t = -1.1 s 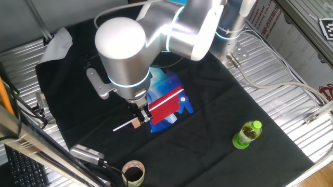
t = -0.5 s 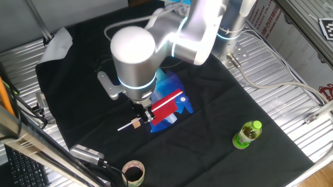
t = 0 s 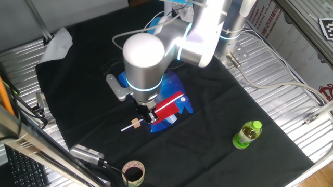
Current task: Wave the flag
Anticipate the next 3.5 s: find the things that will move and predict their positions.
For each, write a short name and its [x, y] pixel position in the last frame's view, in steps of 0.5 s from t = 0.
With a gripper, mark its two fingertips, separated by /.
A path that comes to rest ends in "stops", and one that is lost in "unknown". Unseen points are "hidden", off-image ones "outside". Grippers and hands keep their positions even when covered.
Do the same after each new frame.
gripper: [145, 119]/[145, 119] [144, 123]/[144, 122] [145, 125]/[144, 125] [145, 126]/[144, 125] [145, 126]/[144, 125] [146, 127]/[144, 124] [146, 127]/[143, 123] [149, 121]/[143, 113]

